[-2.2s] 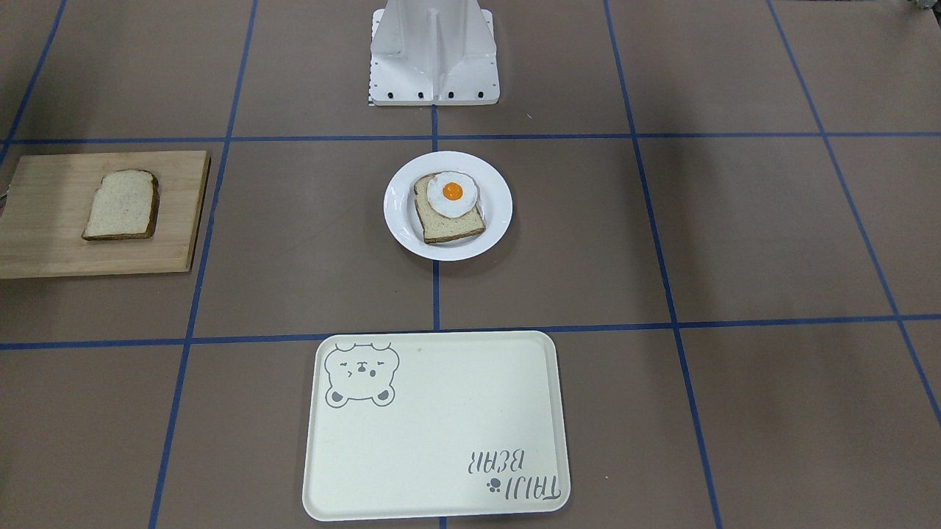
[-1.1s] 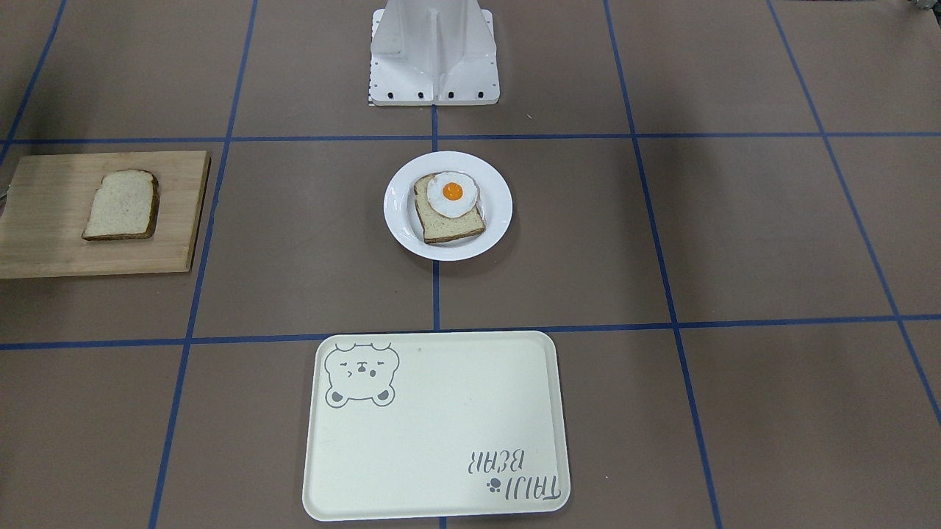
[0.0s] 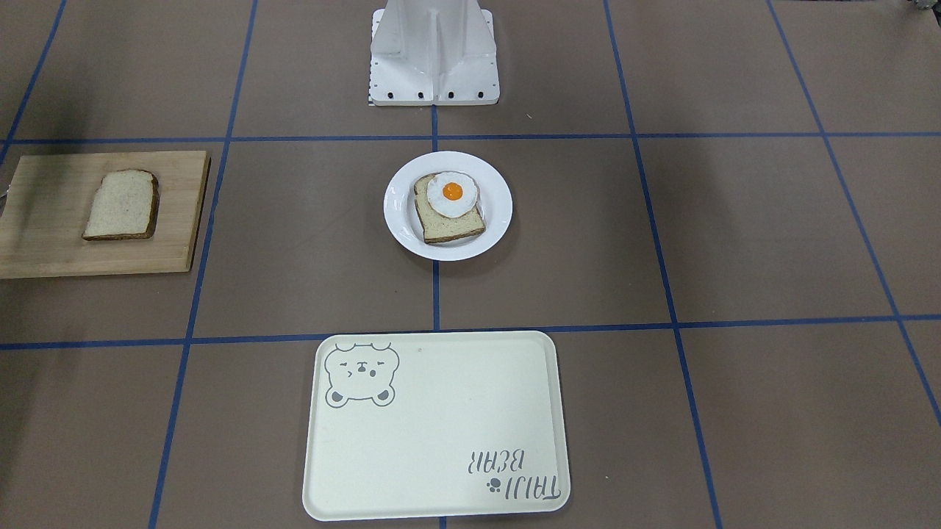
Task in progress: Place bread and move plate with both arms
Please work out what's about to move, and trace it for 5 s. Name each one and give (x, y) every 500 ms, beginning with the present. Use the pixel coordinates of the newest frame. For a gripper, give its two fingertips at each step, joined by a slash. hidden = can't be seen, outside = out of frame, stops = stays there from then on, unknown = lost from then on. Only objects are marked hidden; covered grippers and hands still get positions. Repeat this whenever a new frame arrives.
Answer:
plain bread slice: (122, 204) (122, 204) (122, 204) (122, 204) (125, 203) (123, 202) (116, 200) (131, 201) (161, 204) (200, 205) (327, 193)
robot's right gripper: outside (68, 228)/(26, 234) (103, 221)/(67, 227) (102, 221)/(83, 224) (107, 222)/(89, 225) (105, 222)/(104, 223) (94, 217)/(92, 217) (78, 207)/(77, 208) (114, 214)/(113, 214) (225, 219)/(224, 220) (373, 196)/(371, 197)

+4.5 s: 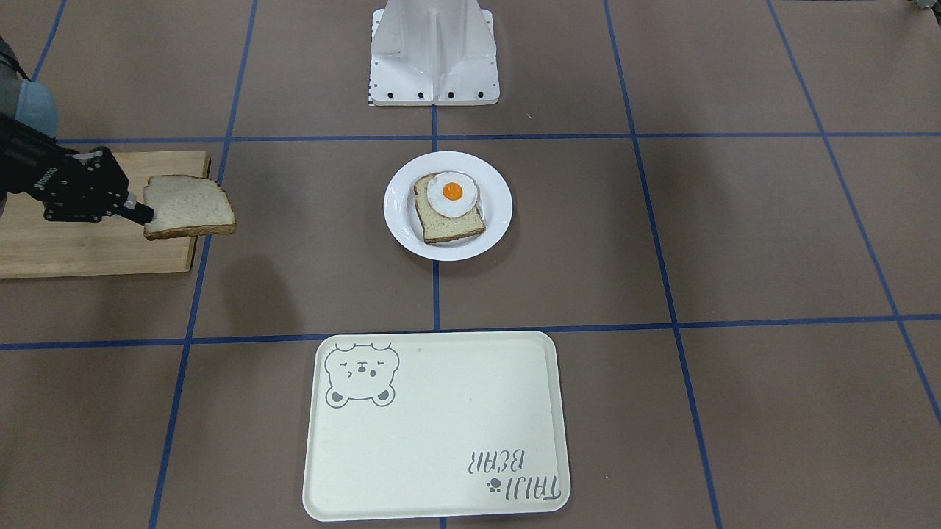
plain bread slice: (188, 206) (315, 194) (436, 182) (442, 186) stops
robot's left gripper: outside outside outside outside outside outside outside outside/(911, 211) (837, 233)/(786, 212) (710, 209)/(674, 194) (609, 215)/(574, 198)
robot's right gripper: (208, 219)/(207, 220) (363, 199)/(362, 200) (428, 182)/(427, 183) (426, 192)/(425, 192) (421, 199)/(420, 200) (431, 195)/(410, 207) (399, 201)/(349, 216) (238, 257)/(177, 270) (23, 282)/outside outside outside

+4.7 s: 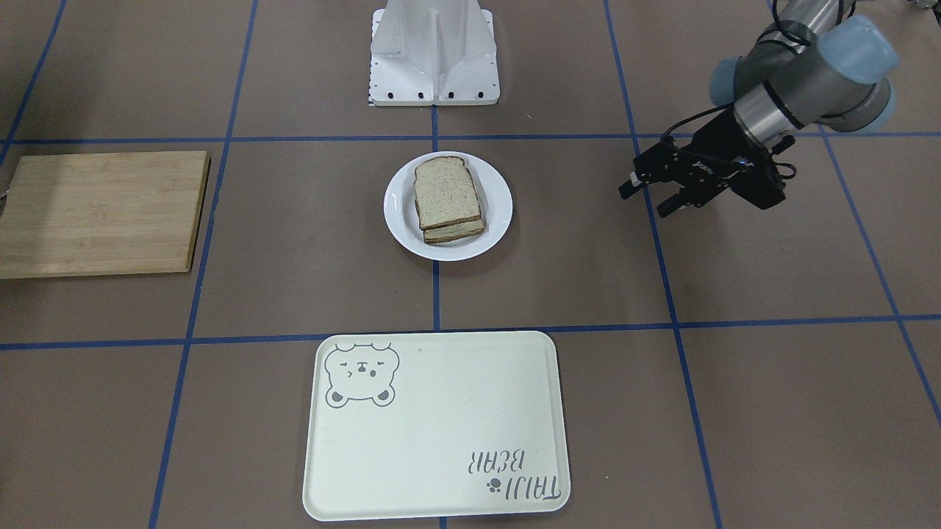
plain bread slice: (445, 193) (445, 193) (445, 193) (445, 193) (445, 193) (445, 193) (445, 193) (445, 192) (437, 189) (430, 192) (425, 205)
white round plate: (448, 206) (448, 206) (448, 206) (448, 206) (448, 206) (448, 206) (448, 206) (448, 206) (442, 204) (437, 208) (433, 221)
bread slice with egg: (448, 207) (448, 207) (448, 207) (448, 207) (448, 207) (448, 207) (448, 207) (448, 207) (442, 206) (437, 211) (434, 224)
robot's left gripper: (661, 210)/(626, 193) (584, 209)/(551, 192) (531, 196)/(510, 184) (525, 200)/(511, 192) (518, 196)/(504, 189) (507, 189)/(495, 182) (500, 186)/(491, 181) (495, 186)/(488, 182) (486, 182)/(482, 180) (483, 177)/(481, 176) (473, 184)/(472, 184)

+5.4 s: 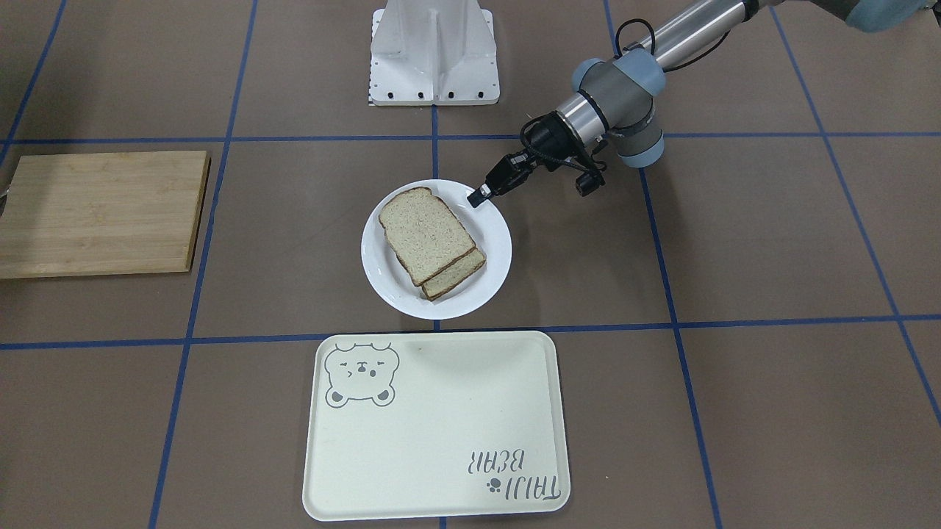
plain bread slice: (426, 235) (429, 296) (431, 357) (432, 396) (431, 412) (431, 429) stops
white round plate: (437, 250) (443, 307) (450, 364) (452, 400) (451, 414) (450, 429) stops
bread slice with egg: (437, 254) (443, 311) (450, 368) (452, 404) (449, 418) (447, 432) stops
robot's left gripper: (472, 205)/(471, 205) (464, 232)/(463, 231) (457, 284)/(456, 284) (463, 338)/(462, 339) (451, 358)/(451, 359) (442, 348)/(434, 357) (435, 305)/(415, 315) (453, 267)/(413, 265) (524, 254)/(470, 245) (684, 270)/(621, 258) (908, 273)/(836, 256)

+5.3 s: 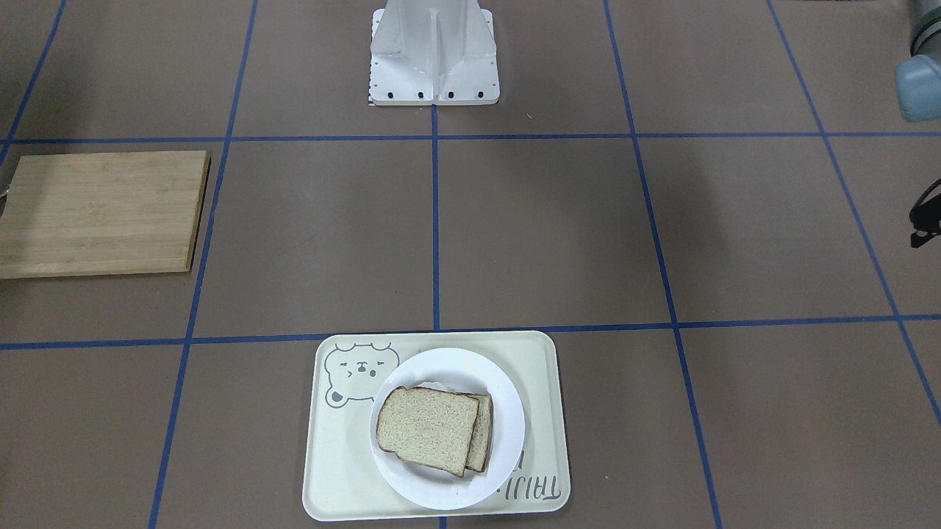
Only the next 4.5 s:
robot's left gripper: outside/(908, 239) outside outside stops

